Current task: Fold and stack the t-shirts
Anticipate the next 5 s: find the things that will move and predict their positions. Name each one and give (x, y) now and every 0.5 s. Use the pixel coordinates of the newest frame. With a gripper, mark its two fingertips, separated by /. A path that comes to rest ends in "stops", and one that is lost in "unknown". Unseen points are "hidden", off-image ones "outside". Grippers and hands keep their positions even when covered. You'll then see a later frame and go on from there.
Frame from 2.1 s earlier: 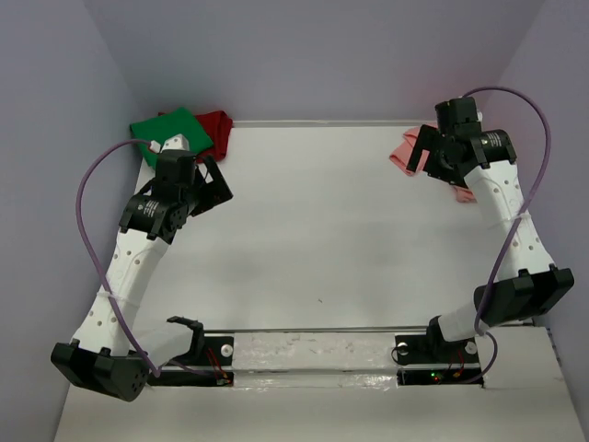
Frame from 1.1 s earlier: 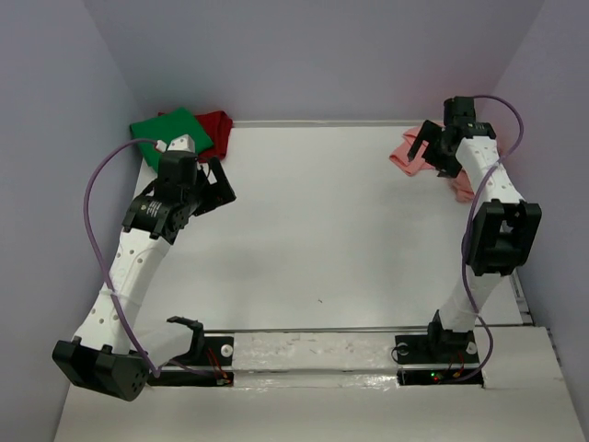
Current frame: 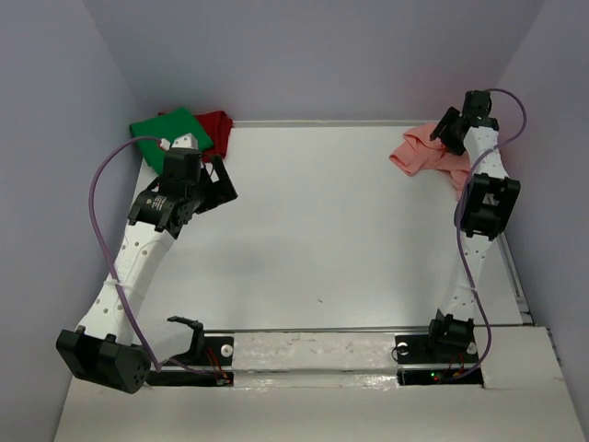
pink t-shirt: (448, 158) (448, 158) (448, 158) (404, 171) (312, 204) (279, 236) (300, 250) (314, 243) (310, 249) stops
robot's left gripper: (202, 202)/(233, 190) (201, 206)/(232, 194) (203, 208)/(234, 196) (205, 201)/(235, 190) (195, 195)/(226, 183) (188, 195)/(220, 182) (189, 196)/(221, 184) (193, 197)/(225, 186) (196, 197)/(228, 186) (198, 196)/(230, 186) (207, 200)/(237, 191)
robot's right gripper: (433, 139)/(448, 149) (431, 138)/(447, 147) (440, 141)/(440, 141) (402, 152)/(402, 152) (332, 165)/(332, 165) (351, 189)/(351, 189) (396, 202)/(396, 202) (384, 176)/(384, 176) (362, 258)/(362, 258) (371, 259)/(382, 263) (394, 240)/(403, 246)

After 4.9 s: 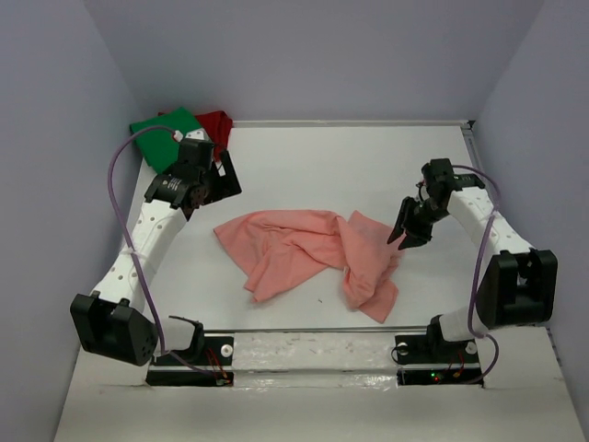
pink t-shirt: (313, 252) (313, 252) (313, 252) (313, 252) (313, 252) (314, 244) (312, 236) stops
robot's left gripper: (204, 197)/(235, 187) (207, 203)/(237, 195) (206, 205)/(237, 196) (205, 206)/(236, 198) (203, 207)/(235, 199) (204, 208)/(235, 200) (201, 202)/(233, 195) (201, 217)/(230, 208) (199, 252)/(222, 234) (201, 238)/(220, 217) (209, 249)/(218, 235)
robot's right gripper: (388, 242)/(397, 247) (394, 233)/(401, 239) (411, 237)/(419, 244) (407, 239)/(414, 247) (403, 240)/(403, 240) (389, 195)/(389, 195) (335, 119)/(335, 119) (363, 161)/(363, 161) (382, 159)/(382, 159) stops

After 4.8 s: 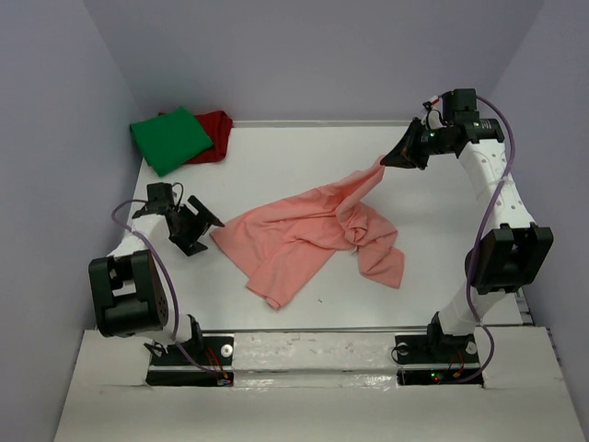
pink t-shirt: (313, 232) (313, 232) (313, 232) (313, 232) (305, 223) (296, 198) (295, 171) (296, 154) (297, 189) (299, 237) (300, 286)
robot's left gripper: (206, 246)/(222, 225) (208, 247)/(213, 235) (209, 238)/(212, 227) (210, 236)/(212, 227) (211, 231)/(211, 231) (187, 171)/(187, 171) (177, 138)/(177, 138) (172, 104)/(172, 104) (151, 76)/(151, 76) (140, 137)/(140, 137) (129, 201)/(129, 201)
robot's right gripper: (381, 162)/(381, 162) (381, 162)/(381, 162) (380, 162)/(380, 162) (379, 163)/(379, 163) (380, 164)/(380, 164) (396, 133)/(396, 133) (404, 89)/(404, 89) (406, 62)/(406, 62) (423, 89)/(423, 89) (438, 212)/(438, 212) (423, 175)/(423, 175)

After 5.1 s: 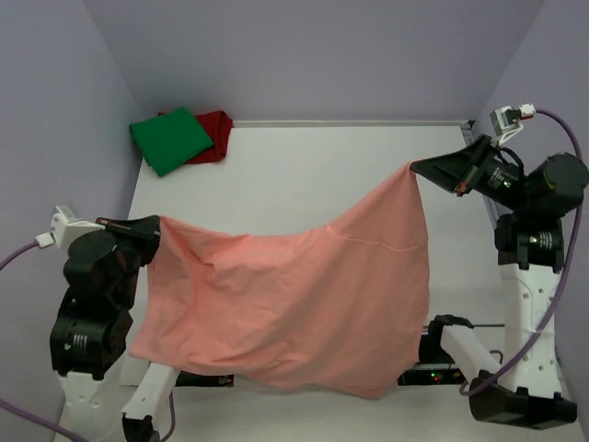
pink t-shirt: (300, 296) (311, 271) (302, 245) (292, 172) (275, 293) (293, 313) (309, 310) (310, 296) (309, 279) (309, 254) (308, 234)
robot's left gripper: (155, 212)/(155, 212) (193, 212)/(193, 212) (205, 158)/(205, 158) (182, 106)/(182, 106) (53, 212)/(53, 212) (157, 175)/(157, 175) (215, 232)/(215, 232) (196, 204)/(196, 204) (199, 185)/(199, 185) (195, 164)/(195, 164) (198, 146)/(198, 146)
robot's right gripper: (413, 158)/(413, 158) (407, 149)/(407, 149) (388, 135)/(388, 135) (410, 103)/(410, 103) (485, 196)/(485, 196) (412, 142)/(412, 142) (375, 198)/(375, 198) (377, 152)/(377, 152) (369, 152)/(369, 152) (374, 135)/(374, 135) (386, 125)/(386, 125)

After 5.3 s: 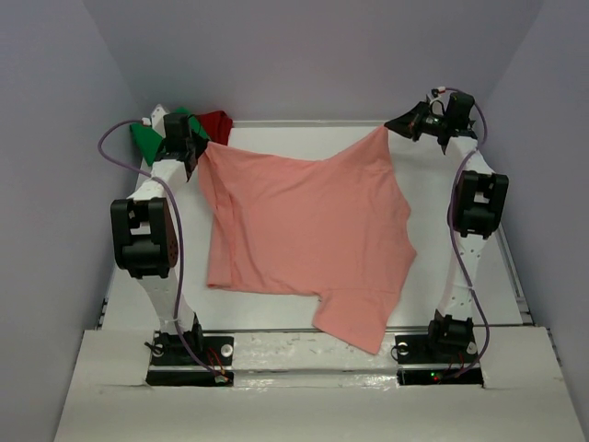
robot's left gripper: (201, 141)/(201, 141) (206, 140)/(206, 140) (183, 139)/(193, 129) (201, 129)/(212, 119) (225, 223)/(237, 215) (226, 248)/(240, 245) (228, 254)/(242, 253) (227, 274)/(240, 274) (223, 274)/(235, 274) (227, 279)/(227, 279) (219, 263)/(219, 263)
robot's right gripper: (385, 125)/(385, 125) (384, 135)/(384, 135) (384, 131)/(387, 140) (387, 126)/(391, 133) (368, 149)/(368, 149) (306, 226)/(306, 226) (281, 256)/(281, 256) (284, 266)/(284, 266) stops

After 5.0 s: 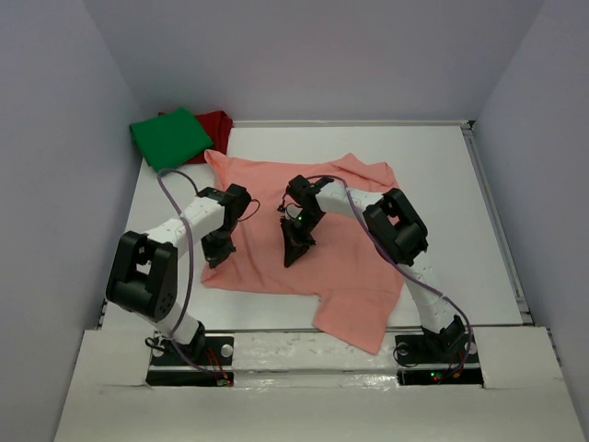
robot's left gripper: (213, 266)/(213, 266) (194, 276)/(194, 276) (178, 271)/(178, 271) (161, 285)/(168, 272) (172, 212)/(182, 201) (186, 181)/(194, 171) (196, 150)/(205, 141) (203, 145)/(214, 138) (195, 152)/(207, 146) (200, 157)/(211, 150) (208, 151)/(212, 149)
robot's right gripper: (285, 266)/(285, 266) (286, 267)/(286, 267) (286, 267)/(286, 267) (286, 268)/(286, 268) (286, 265)/(286, 265) (280, 242)/(280, 242) (284, 248)/(284, 248) (285, 248)/(285, 248) stops

